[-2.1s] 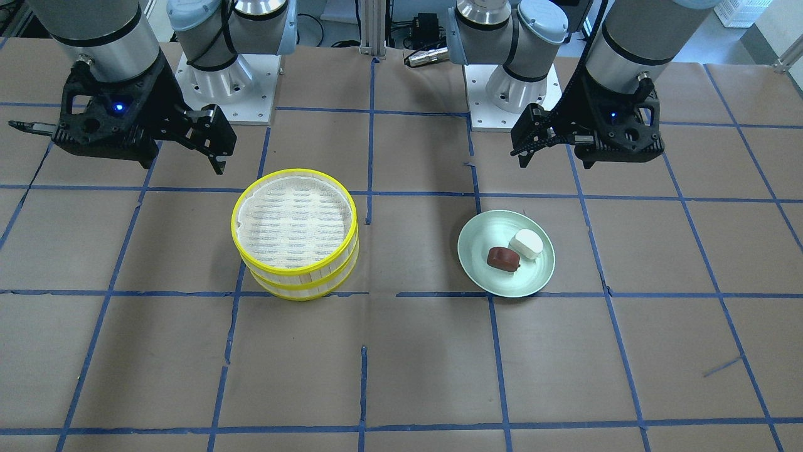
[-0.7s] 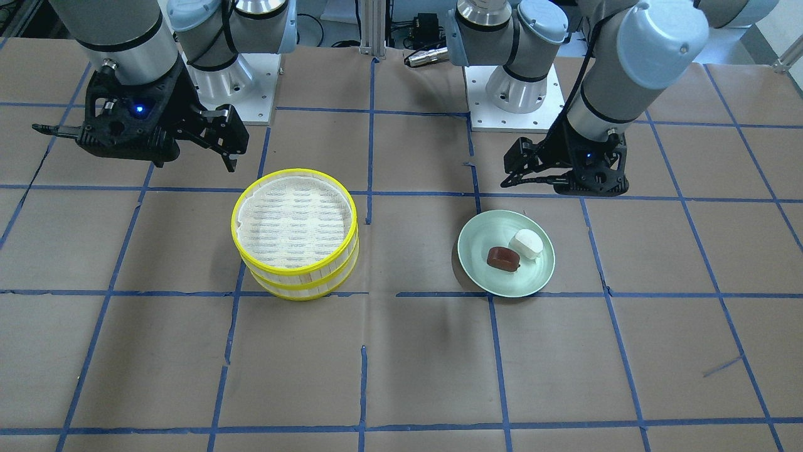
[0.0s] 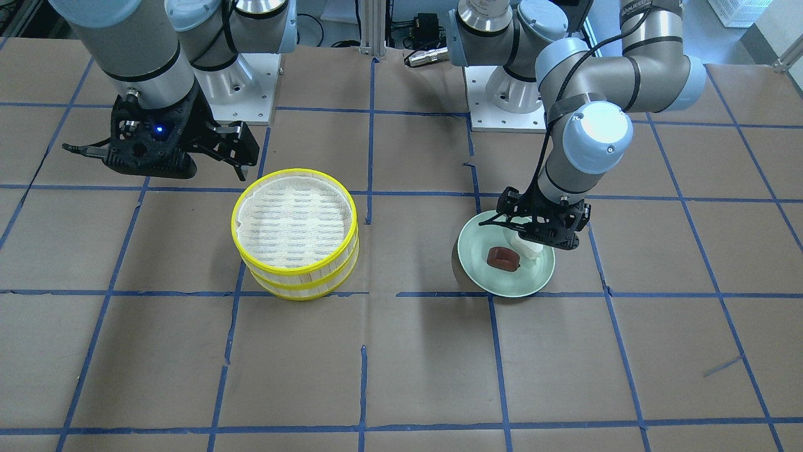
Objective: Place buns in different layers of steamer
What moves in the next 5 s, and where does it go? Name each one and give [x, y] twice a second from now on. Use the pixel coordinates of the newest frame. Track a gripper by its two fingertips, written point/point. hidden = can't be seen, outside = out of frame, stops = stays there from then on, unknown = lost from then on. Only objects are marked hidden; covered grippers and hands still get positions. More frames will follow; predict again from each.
yellow-rimmed steamer layer: [295, 227] [295, 227] [295, 227] [295, 227] [281, 226] [240, 221] [199, 216] [178, 211] [161, 207] [145, 203] [161, 208]
white bun: [527, 244] hidden hidden hidden hidden hidden [491, 226] [434, 232] [366, 239] [298, 246] [265, 259]
robot's left gripper: [553, 230]/[509, 220] [545, 243]/[505, 224] [540, 244]/[502, 224] [538, 246]/[501, 227] [533, 249]/[506, 235] [528, 243]/[521, 240] [506, 226]/[502, 224] [418, 204]/[415, 203] [340, 221]/[337, 222] [308, 226]/[299, 227] [361, 240]/[314, 237]
robot's right gripper: [243, 176]/[182, 172] [264, 208]/[211, 207] [249, 221]/[203, 220] [250, 228]/[213, 227] [236, 228]/[232, 228] [227, 221]/[222, 221] [148, 207]/[143, 207] [86, 198]/[81, 198] [82, 198]/[77, 198] [81, 197]/[76, 197] [92, 201]/[86, 201]

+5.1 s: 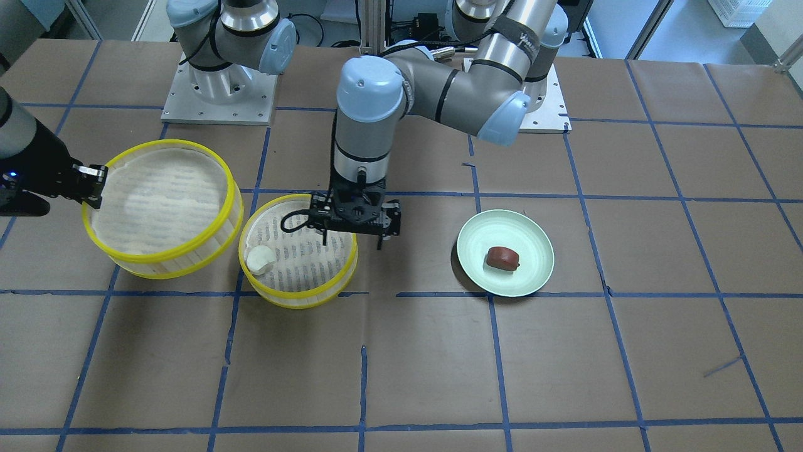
yellow-rimmed steamer layer: [163, 208] [255, 235] [293, 244] [294, 240] [295, 237] [296, 233] stops
brown bun: [503, 259] [503, 259] [503, 259] [503, 259] [503, 259] [512, 259] [508, 256] [477, 249] [446, 243] [405, 239] [356, 237]
robot's left gripper: [373, 244]/[325, 240] [482, 261]/[436, 252] [517, 256]/[473, 247] [516, 253]/[474, 244] [512, 257]/[481, 251] [520, 260]/[513, 259] [507, 249]/[503, 249] [466, 239]/[462, 239] [448, 236]/[443, 236] [386, 221]/[381, 222] [306, 209]/[302, 209]
robot's right gripper: [99, 203]/[94, 203] [204, 233]/[199, 232] [239, 237]/[234, 237] [235, 234]/[230, 234] [234, 232]/[229, 231] [236, 227]/[231, 227] [236, 224]/[231, 224] [233, 224]/[228, 224] [240, 220]/[205, 221] [195, 190]/[133, 188] [128, 189]/[61, 181]

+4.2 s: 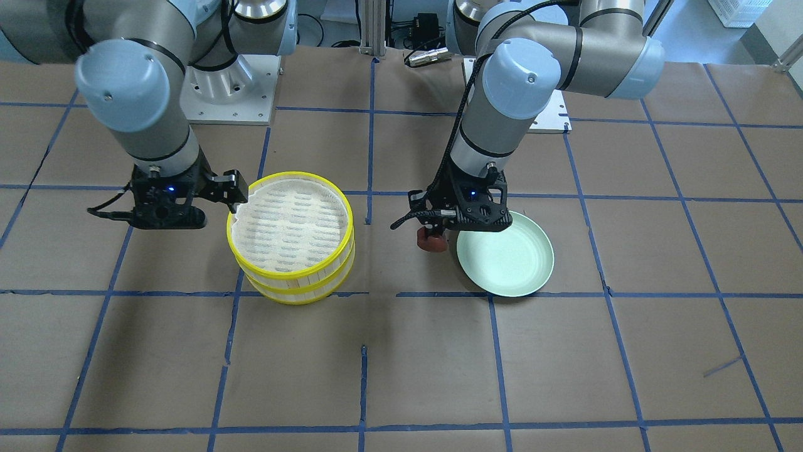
brown bun: [433, 240] [384, 238] [335, 236] [287, 234] [279, 238] [276, 242] stops
robot's left gripper: [431, 233]/[426, 233] [347, 210]/[342, 210] [295, 210]/[289, 210] [316, 206]/[277, 207] [346, 216]/[296, 215] [456, 224]/[402, 218] [555, 159]/[499, 158] [568, 133]/[511, 132] [565, 132]/[509, 130] [568, 133]/[512, 132] [576, 131]/[519, 132]
robot's right gripper: [230, 207]/[176, 208] [158, 186]/[92, 181] [124, 189]/[58, 180] [126, 188]/[60, 179] [129, 187]/[62, 179] [174, 187]/[108, 179] [205, 191]/[141, 183] stops

